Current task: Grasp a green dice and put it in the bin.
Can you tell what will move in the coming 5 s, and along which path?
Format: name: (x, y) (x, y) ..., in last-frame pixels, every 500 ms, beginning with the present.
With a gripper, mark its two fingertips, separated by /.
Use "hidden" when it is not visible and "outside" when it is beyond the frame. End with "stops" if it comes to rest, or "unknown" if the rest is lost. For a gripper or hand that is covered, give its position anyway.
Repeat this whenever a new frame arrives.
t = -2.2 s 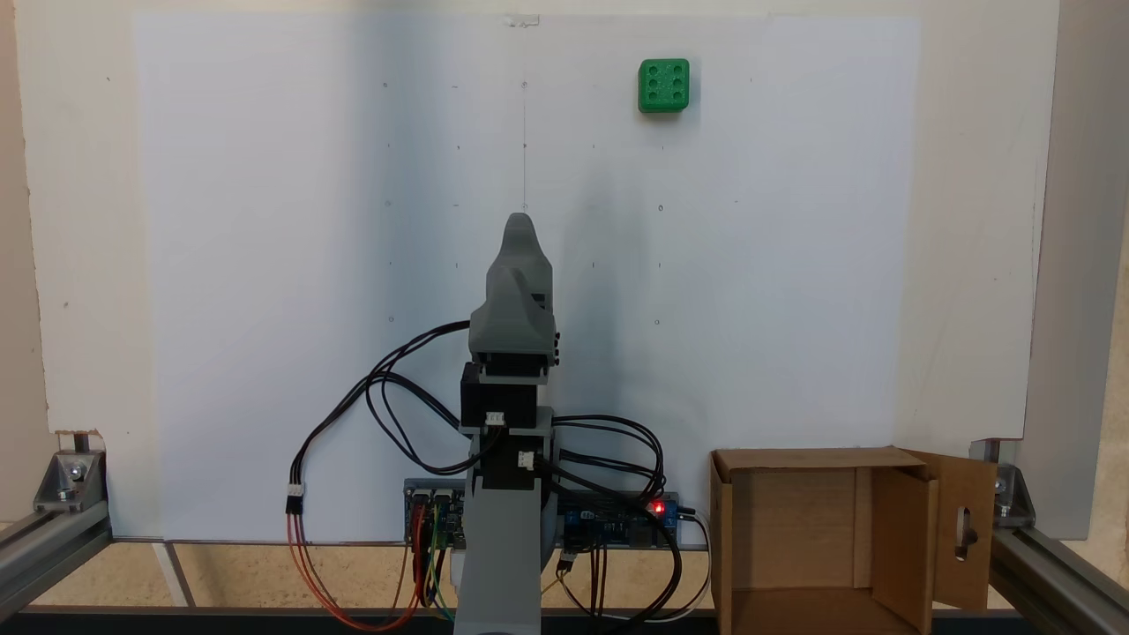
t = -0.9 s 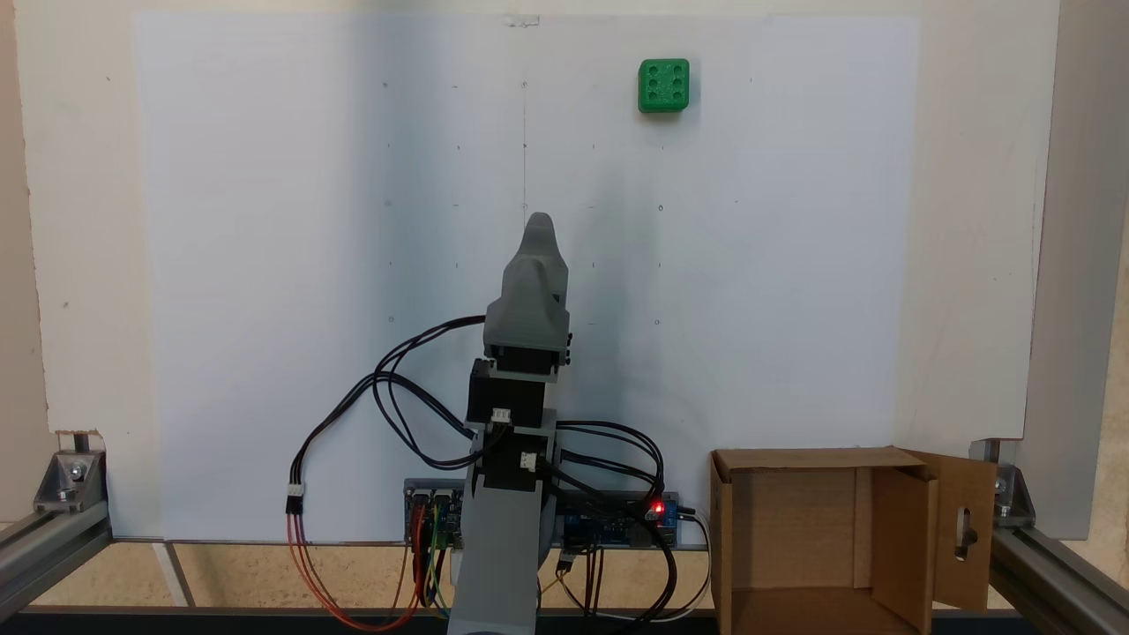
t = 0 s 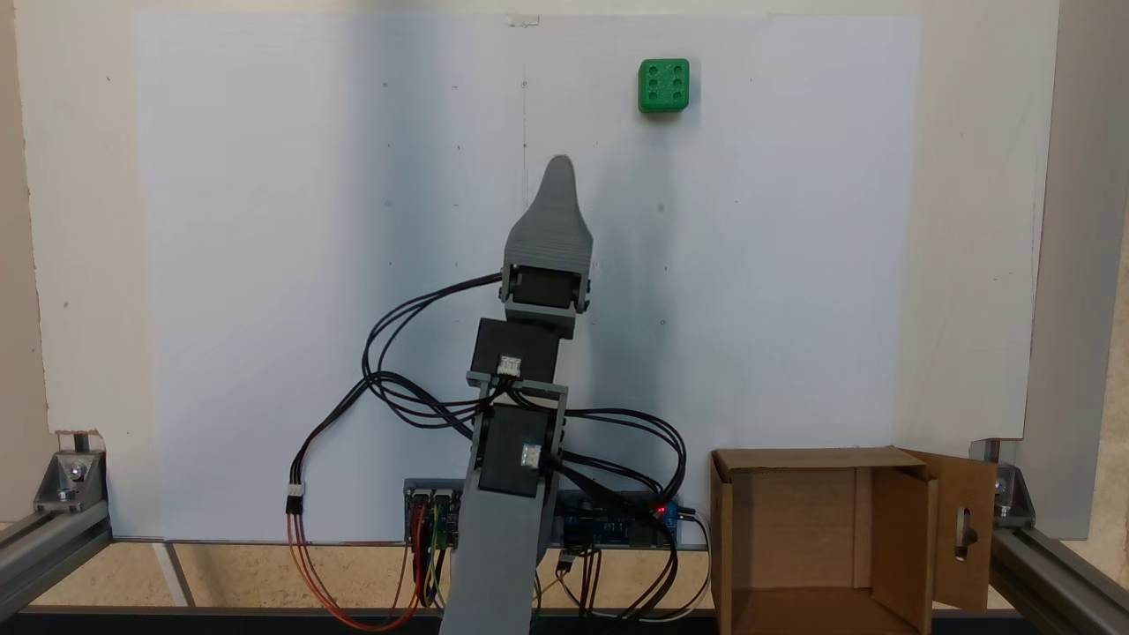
gripper: (547, 159)/(554, 169) (621, 97)/(605, 159) (692, 67)/(657, 149) (706, 22)/(695, 114) outside/(693, 81) outside/(677, 58) outside/(688, 53) outside/(696, 51) outside/(687, 46) outside/(684, 34) outside/(691, 43)

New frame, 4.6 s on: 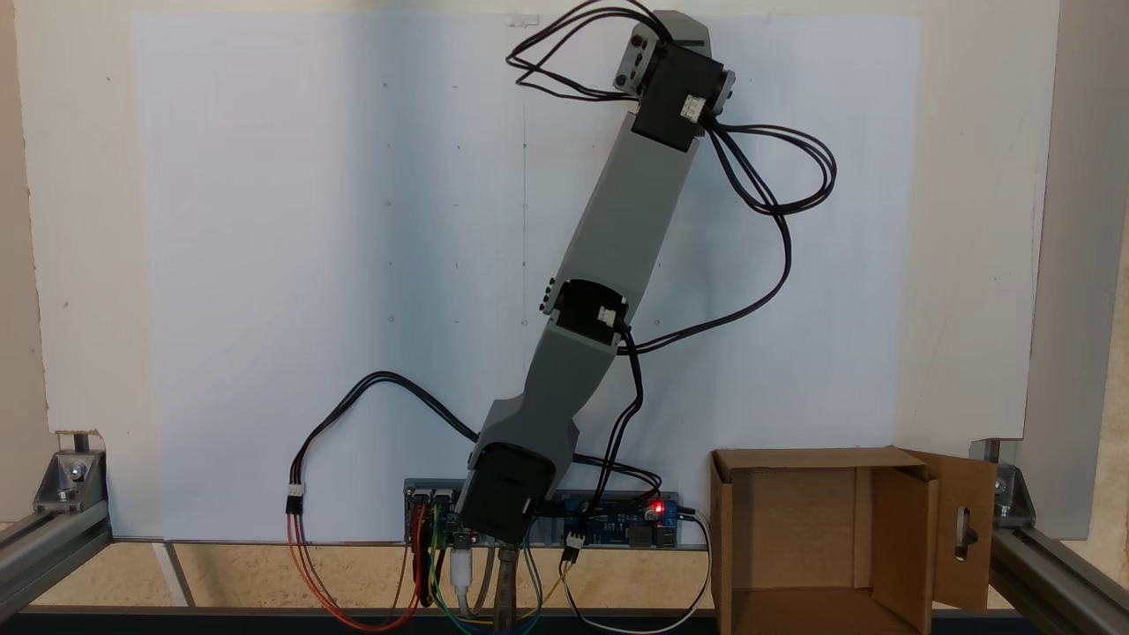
green dice: hidden hidden (663, 88) (665, 97) hidden (762, 319) (813, 466) (843, 534) hidden hidden hidden
gripper: outside/(686, 37) outside/(689, 45) outside/(689, 43) (699, 4)/(697, 41) (686, 41)/(684, 81) (808, 184)/(789, 220) (965, 534)/(922, 536) (933, 580)/(893, 577) (1022, 584)/(938, 577) (894, 131)/(826, 182) (461, 108)/(480, 155)

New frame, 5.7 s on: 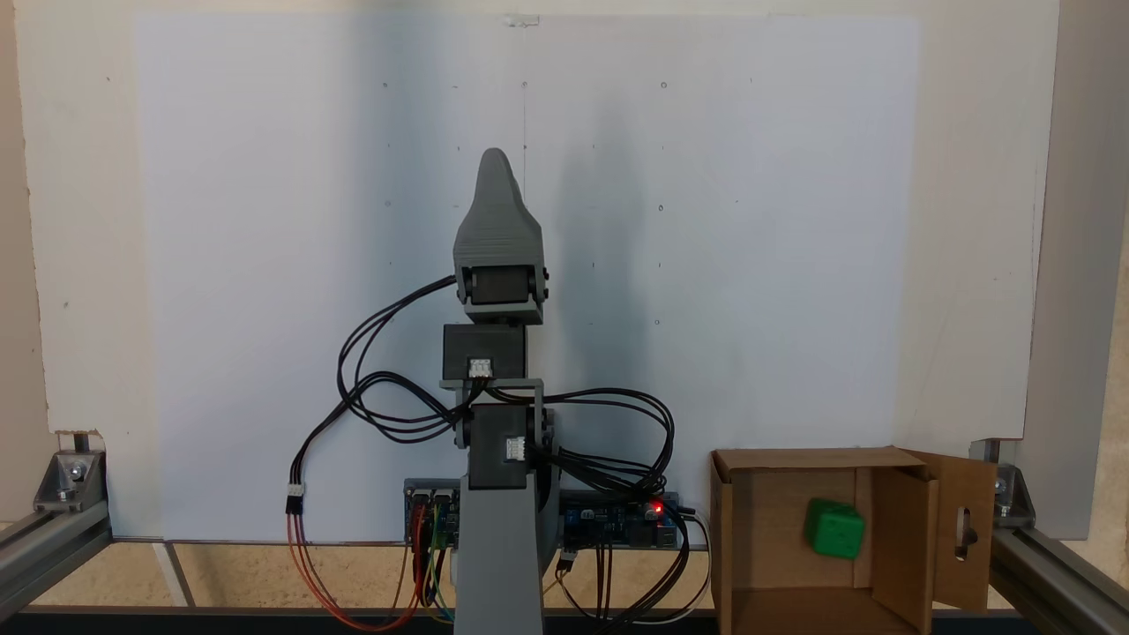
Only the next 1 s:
gripper: (470, 165)/(488, 164) (478, 241)/(493, 212) (487, 352)/(502, 285)

